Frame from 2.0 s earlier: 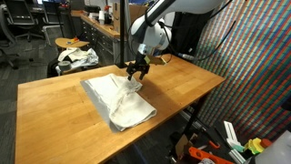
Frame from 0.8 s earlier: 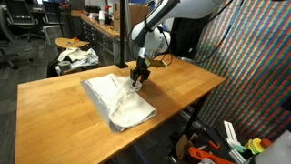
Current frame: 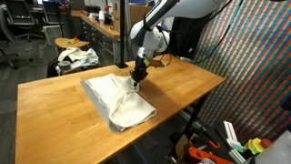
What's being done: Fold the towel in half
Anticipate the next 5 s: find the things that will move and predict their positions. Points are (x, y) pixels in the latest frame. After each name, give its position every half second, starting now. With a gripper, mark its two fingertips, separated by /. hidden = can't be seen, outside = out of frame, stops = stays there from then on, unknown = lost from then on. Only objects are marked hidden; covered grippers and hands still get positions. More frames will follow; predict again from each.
gripper: (136, 87)/(136, 87) (132, 83)/(132, 83) (126, 81)/(126, 81) (116, 79)/(116, 79) (105, 70)/(104, 70) (98, 72)/(97, 72) (92, 71)/(92, 70) (89, 68)/(88, 68) (85, 71)/(84, 70) (82, 73)/(81, 72) (83, 75)/(77, 72)

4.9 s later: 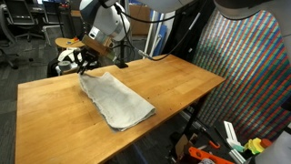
gripper: (82, 74)/(78, 73) (91, 74)/(78, 69) (108, 77)/(93, 73) (114, 76)/(99, 76) (116, 74)/(101, 75) (115, 75)/(100, 75) (114, 78)/(100, 76) (115, 79)/(102, 77) (120, 78)/(107, 77) (123, 77)/(110, 76) (125, 76)/(112, 76)

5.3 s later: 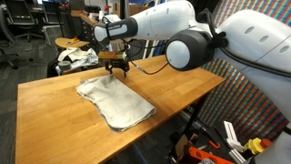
gripper: (126, 77)/(113, 76) (127, 77)/(115, 77) (128, 76)/(115, 76) (129, 75)/(117, 76) (129, 77)/(116, 78) (124, 74)/(110, 74) (120, 75)/(106, 74) (119, 75)/(105, 74) (123, 80)/(110, 80) (125, 80)/(111, 81) (126, 80)/(113, 81)

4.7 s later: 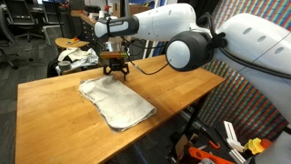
gripper: (125, 81)/(111, 81) (127, 79)/(114, 80) (130, 78)/(117, 80) (129, 75)/(116, 77) (130, 74)/(116, 75) (130, 73)/(116, 74) (130, 73)/(117, 74) (131, 73)/(118, 74) (130, 73)/(117, 73) (130, 72)/(117, 71) (130, 70)/(117, 69)

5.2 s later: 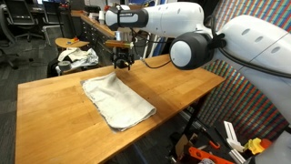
gripper: (129, 70)/(117, 69) (126, 67)/(112, 66) (122, 71)/(110, 72) (119, 75)/(116, 76) (119, 79)/(117, 79) (118, 80)/(116, 80) (118, 85)/(116, 85) (122, 90)/(120, 91) (120, 88)/(118, 89) (124, 84)/(122, 85) (109, 78)/(106, 78)

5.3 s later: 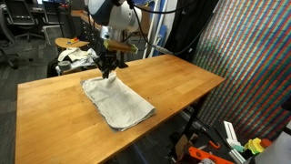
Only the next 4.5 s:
gripper: (107, 78)/(104, 78) (113, 82)/(111, 82) (115, 85)/(113, 85) (116, 84)/(114, 85) (118, 84)/(116, 84) (120, 83)/(117, 83) (122, 82)/(120, 83) (123, 82)/(121, 82) (125, 81)/(123, 81) (126, 80)/(124, 80)

